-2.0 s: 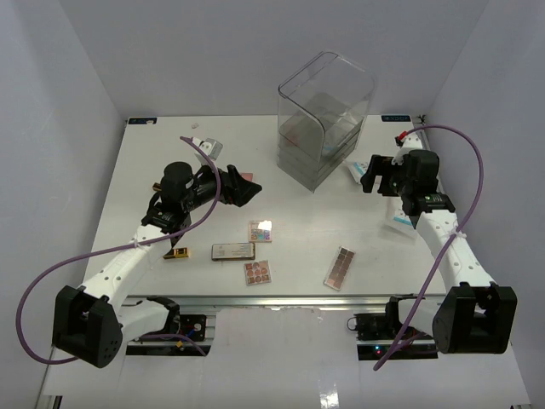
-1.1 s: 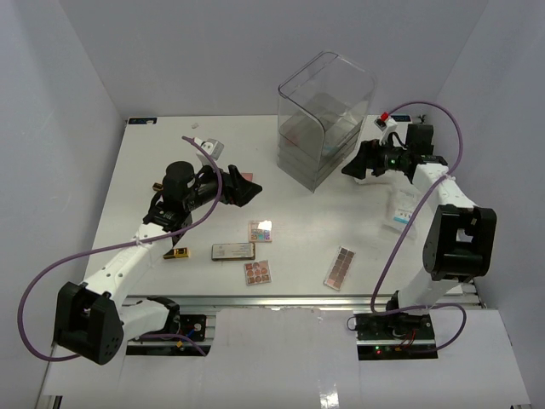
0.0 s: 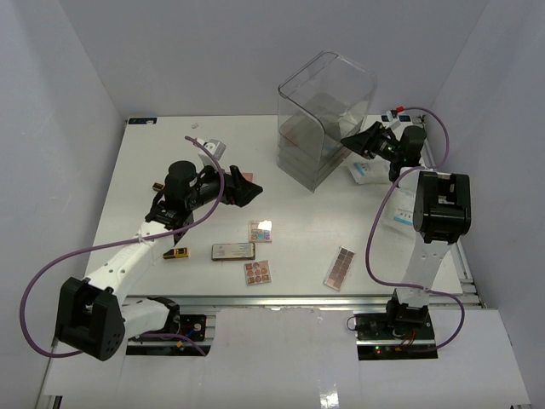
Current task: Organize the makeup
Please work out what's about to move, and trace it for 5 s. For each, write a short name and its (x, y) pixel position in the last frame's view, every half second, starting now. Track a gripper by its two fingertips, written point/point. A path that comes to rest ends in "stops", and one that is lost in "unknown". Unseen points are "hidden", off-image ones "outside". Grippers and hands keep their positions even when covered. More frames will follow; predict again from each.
robot's left gripper: (243, 181)/(262, 188) (246, 181)/(264, 190) (254, 178)/(268, 188) (293, 167)/(305, 177) (321, 151)/(335, 158) (332, 145)/(344, 150) (338, 144)/(341, 145) (342, 142)/(342, 142) (336, 131)/(337, 131) (329, 125)/(330, 124) (327, 123)/(328, 123)
robot's right gripper: (342, 140)/(345, 143) (342, 139)/(343, 139) (350, 137)/(350, 137) (361, 127)/(361, 127) (362, 124)/(362, 124) (363, 122)/(363, 122) (364, 121)/(364, 122) (370, 137)/(374, 137) (363, 161)/(382, 154) (366, 190)/(375, 166) (369, 185)/(373, 167)

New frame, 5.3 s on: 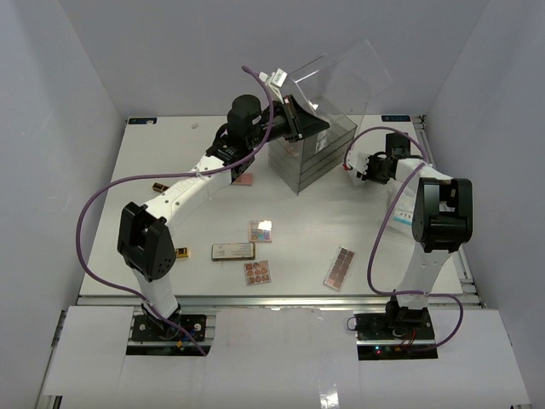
white and blue cotton pad packet: (369, 170) (351, 166) (327, 154) (322, 132) (323, 120) (319, 126) (318, 132) stops
robot's left gripper: (327, 123)/(327, 123) (325, 119)/(326, 119) (321, 114)/(322, 114) (316, 109)/(316, 109) (316, 109)/(316, 109) (315, 107)/(315, 107) (315, 107)/(315, 107) (314, 107)/(315, 107) (312, 107)/(313, 107) (312, 110)/(312, 109) (311, 113)/(311, 112)
robot's right gripper: (371, 178)/(372, 171) (367, 178)/(367, 177) (330, 159)/(330, 157) (332, 135)/(333, 134) (325, 123)/(325, 122) (317, 131)/(327, 113) (317, 147)/(326, 123) (348, 212)/(357, 187) (395, 224)/(421, 210) (389, 219)/(415, 214) (398, 211)/(405, 209)

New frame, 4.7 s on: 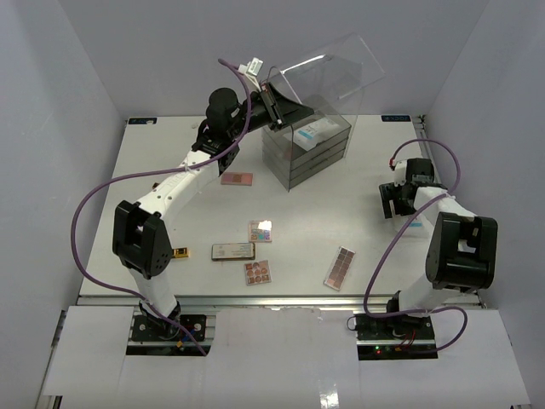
white and blue cotton pad packet: (409, 217) (406, 207) (342, 171) (331, 128) (326, 119) (319, 126) stops
robot's left gripper: (311, 109)/(312, 109) (309, 111)/(310, 111) (309, 110)/(309, 110) (308, 106)/(308, 106) (308, 106)/(308, 106) (307, 106)/(308, 106) (307, 106)/(308, 106) (307, 106)/(308, 106) (302, 119)/(303, 119) (299, 130)/(300, 129) (305, 144)/(306, 144)
robot's right gripper: (389, 215)/(413, 211) (395, 202)/(400, 200) (339, 179)/(341, 174) (325, 134)/(327, 129) (318, 124)/(320, 119) (315, 132)/(320, 111) (318, 149)/(324, 126) (317, 181)/(318, 156) (340, 216)/(341, 191) (352, 210)/(360, 186) (353, 200)/(364, 178)

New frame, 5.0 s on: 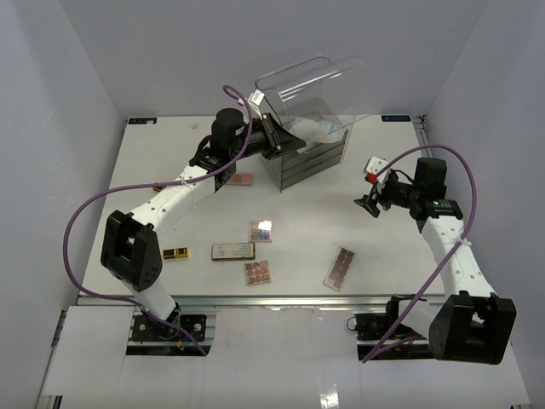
white and blue cotton pad packet: (318, 130) (319, 130) (319, 130) (313, 124) (308, 122) stops
robot's left gripper: (305, 144)/(306, 144) (306, 139)/(307, 138) (307, 133)/(308, 133) (308, 132)/(308, 131) (308, 131)/(309, 130) (308, 130)/(309, 130) (307, 141)/(310, 138) (288, 183)/(307, 175) (272, 202)/(291, 205) (244, 179)/(267, 188) (238, 175)/(262, 184)
robot's right gripper: (354, 200)/(364, 178) (338, 180)/(341, 170) (331, 153)/(334, 147) (329, 136)/(332, 131) (320, 130)/(323, 124) (321, 157)/(326, 141) (333, 203)/(335, 187) (343, 201)/(349, 185) (331, 195)/(343, 178) (319, 166)/(330, 168) (318, 155)/(322, 160)

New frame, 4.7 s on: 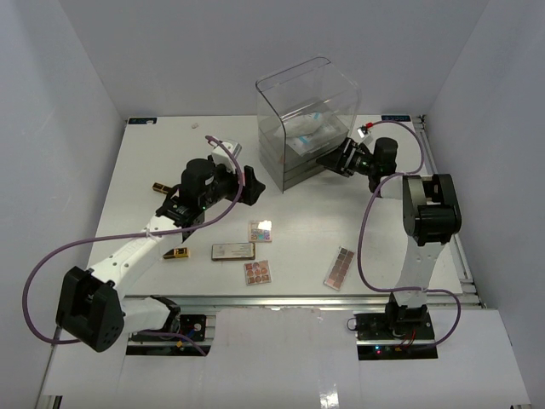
clear acrylic makeup organizer: (306, 122) (309, 122) (313, 122) (321, 122) (321, 122) (321, 122) (322, 123) stops
white and blue cotton pad packet: (312, 138) (315, 137) (320, 136) (328, 133) stops
white and blue cotton pad packet: (307, 122) (308, 122) (311, 122) (319, 121) stops
robot's right gripper: (317, 160)/(325, 165) (319, 156)/(321, 158) (333, 154)/(333, 154) (359, 160)/(359, 161) (349, 150)/(352, 155) (342, 150)/(343, 153) (344, 154)/(344, 155) (359, 166)/(359, 167) (366, 172)/(367, 174) (367, 178)/(375, 182) (341, 234)/(341, 210)

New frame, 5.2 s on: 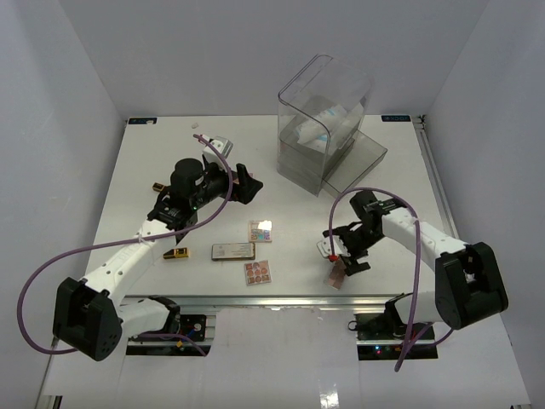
long brown eyeshadow palette: (340, 268) (340, 268) (340, 268) (345, 239) (347, 196) (345, 172) (343, 176) stops
robot's left gripper: (239, 174)/(262, 183) (237, 172)/(260, 181) (237, 172)/(260, 181) (237, 172)/(260, 181) (237, 172)/(260, 181) (236, 171)/(258, 180) (235, 171)/(258, 180) (235, 171)/(257, 180) (233, 171)/(256, 178) (229, 182)/(250, 181) (224, 174)/(241, 188)
robot's right gripper: (344, 273)/(330, 249) (349, 276)/(328, 256) (352, 279)/(333, 261) (349, 266)/(338, 252) (370, 188)/(364, 170) (360, 167)/(355, 151) (355, 171)/(350, 155) (352, 180)/(343, 159) (346, 170)/(345, 141) (324, 235)/(325, 207) (331, 231)/(334, 201)

